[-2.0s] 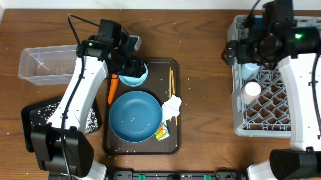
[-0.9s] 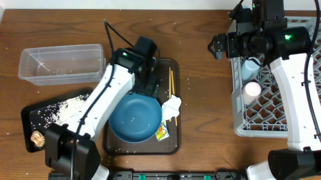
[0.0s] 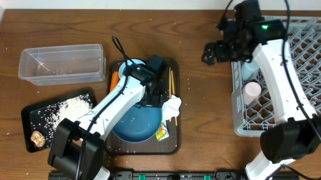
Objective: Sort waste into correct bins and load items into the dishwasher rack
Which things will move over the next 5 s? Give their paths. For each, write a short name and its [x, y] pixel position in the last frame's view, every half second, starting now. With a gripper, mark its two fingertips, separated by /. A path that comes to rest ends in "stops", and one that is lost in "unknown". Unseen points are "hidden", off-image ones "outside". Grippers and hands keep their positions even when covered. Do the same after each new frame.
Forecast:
large dark blue plate: [135, 116] [135, 116] [135, 116] [135, 116] [135, 116] [135, 116] [134, 118] [133, 115] [131, 108] [164, 81] [200, 52]
robot's left gripper: [135, 101]/[156, 103] [127, 96]/[148, 95] [111, 92]/[131, 87] [101, 92]/[121, 84] [101, 92]/[120, 84] [101, 92]/[120, 84] [101, 91]/[121, 83] [101, 88]/[121, 80] stops
robot's right gripper: [201, 59]/[224, 56] [182, 67]/[204, 61] [161, 75]/[179, 67] [142, 92]/[155, 84] [141, 94]/[151, 88] [144, 93]/[153, 88] [144, 103]/[150, 100] [149, 103]/[149, 103] [152, 100]/[152, 100] [181, 68]/[181, 68] [227, 39]/[227, 39]

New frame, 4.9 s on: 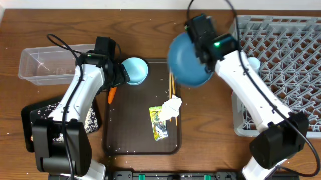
large dark blue plate: [191, 60] [240, 22] [295, 10] hidden hidden hidden hidden hidden hidden hidden hidden
robot's right gripper: [218, 45]/[218, 45] [276, 12]/[276, 12] outside outside outside outside outside outside outside outside outside

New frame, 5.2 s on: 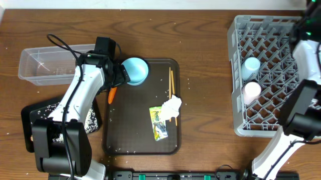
small light blue bowl: [134, 71] [134, 71] [134, 71] [134, 71] [134, 71] [137, 72] [160, 57] [233, 19] [300, 5] [307, 16] [302, 27]
robot's right gripper: [320, 9]/outside [289, 5]/outside [222, 25]/[248, 16] [155, 41]/[172, 34] [140, 61]/[150, 58] [145, 71]/[145, 71] [166, 52]/[166, 52] [257, 39]/[257, 39] [315, 15]/[315, 15] [320, 16]/[320, 16] [317, 19]/[317, 19]

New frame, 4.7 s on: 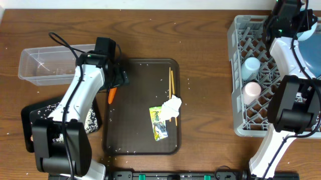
small light blue bowl: [303, 26] [301, 28] [299, 27] [293, 29] [284, 31] [269, 34] [266, 29] stops
robot's right gripper: [318, 18]/[318, 18] [315, 20]/[315, 20] [312, 18]/[312, 18] [307, 21]/[307, 21] [297, 21]/[297, 21] [272, 23]/[276, 20] [276, 22]/[282, 19] [275, 16]/[283, 14] [222, 9]/[235, 3] [254, 2]/[271, 6] [289, 20]/[300, 27]

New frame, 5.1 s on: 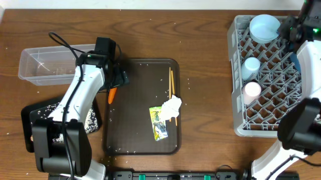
small light blue bowl: [265, 29] [267, 31] [265, 34] [271, 34] [276, 34] [276, 33] [270, 35] [267, 34] [263, 34] [272, 27] [294, 19]
robot's right gripper: [286, 27]/[296, 33] [274, 40]/[281, 44] [277, 42]/[277, 42] outside [302, 31]/[315, 34] [279, 46]/[288, 51] [281, 44]/[281, 44] [275, 43]/[276, 43] [270, 43]/[270, 43] [277, 36]/[277, 36] outside

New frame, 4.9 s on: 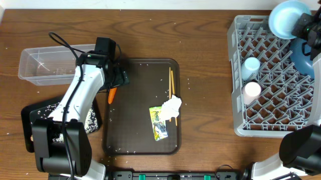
small light blue bowl: [289, 19] [312, 17] [311, 23] [303, 28] [294, 30] [285, 33] [278, 41] [272, 48] stops
robot's left gripper: [98, 87]/[121, 81] [98, 87]/[121, 81] [98, 87]/[121, 81] [98, 87]/[121, 81] [98, 87]/[121, 81] [98, 87]/[121, 81] [98, 87]/[121, 81] [98, 87]/[121, 81] [98, 87]/[121, 81] [99, 82]/[122, 75] [107, 83]/[122, 80]
robot's right gripper: [312, 23]/[312, 23] outside outside [312, 18]/[312, 18] [299, 19]/[299, 19] [287, 21]/[290, 19] [243, 18]/[253, 9] [226, 21]/[243, 11] [172, 53]/[183, 48] [171, 58]/[182, 55] [173, 53]/[189, 50]

